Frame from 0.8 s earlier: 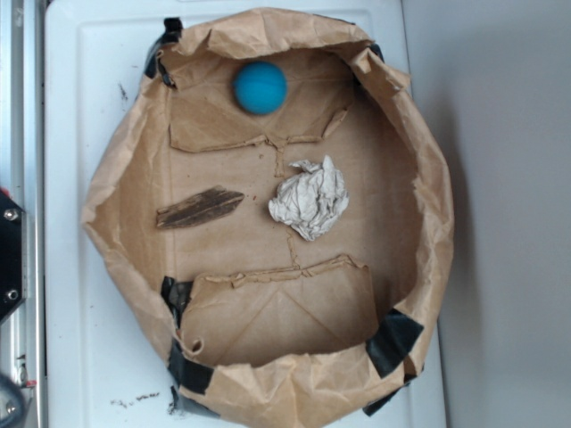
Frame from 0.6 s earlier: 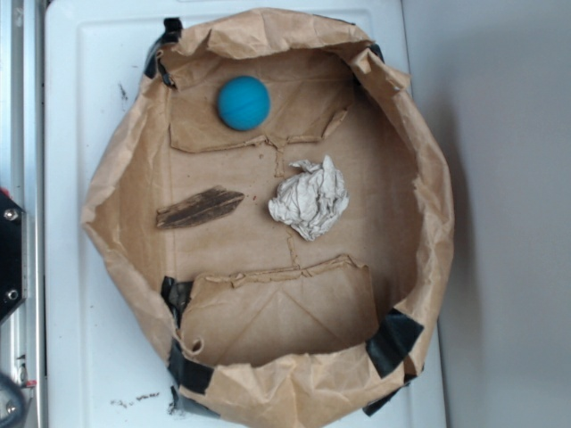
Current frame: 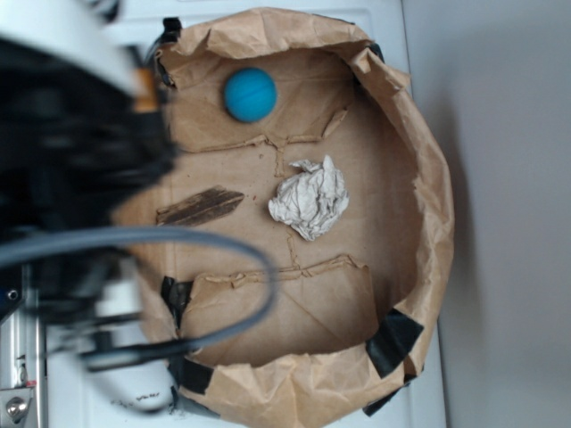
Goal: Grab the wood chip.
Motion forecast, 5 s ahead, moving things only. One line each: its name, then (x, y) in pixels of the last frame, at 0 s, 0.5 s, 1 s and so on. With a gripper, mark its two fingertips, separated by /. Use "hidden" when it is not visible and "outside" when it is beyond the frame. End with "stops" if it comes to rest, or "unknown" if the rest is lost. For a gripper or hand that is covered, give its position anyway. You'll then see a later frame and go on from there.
blue ball: (250, 95) hidden hidden hidden hidden (242, 85) (251, 90) hidden hidden hidden (264, 93)
crumpled white paper: (310, 198) (310, 198) (310, 198) (310, 198) (310, 198) (310, 198) (313, 197) (320, 193) stops
black robot gripper: (94, 241)/(94, 147) (282, 237)/(282, 144) (264, 216)/(266, 127) (246, 196)/(250, 110) (224, 215)/(219, 133) (211, 241)/(198, 161) (238, 244)/(233, 165) (268, 234)/(270, 156) (283, 234)/(289, 156) (248, 246)/(251, 166) (193, 255)/(193, 172)

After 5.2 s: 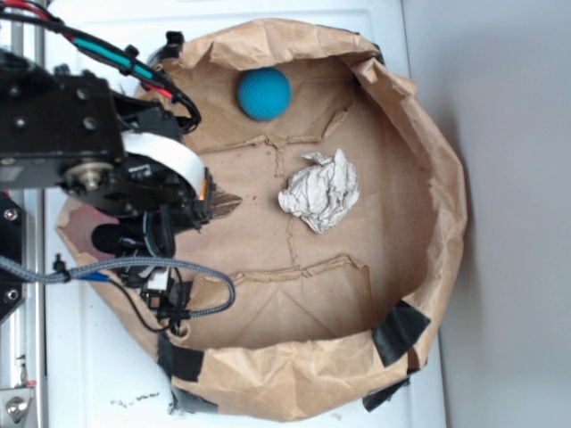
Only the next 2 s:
brown wood chip: (197, 207) (197, 207) hidden hidden (186, 226)
blue ball: (264, 93) (262, 96) (262, 97) (245, 92) (250, 95)
black robot gripper: (171, 259)/(170, 174) (176, 257)/(175, 178) (193, 248)/(196, 187) (189, 232)/(190, 206) (178, 239)/(178, 213)

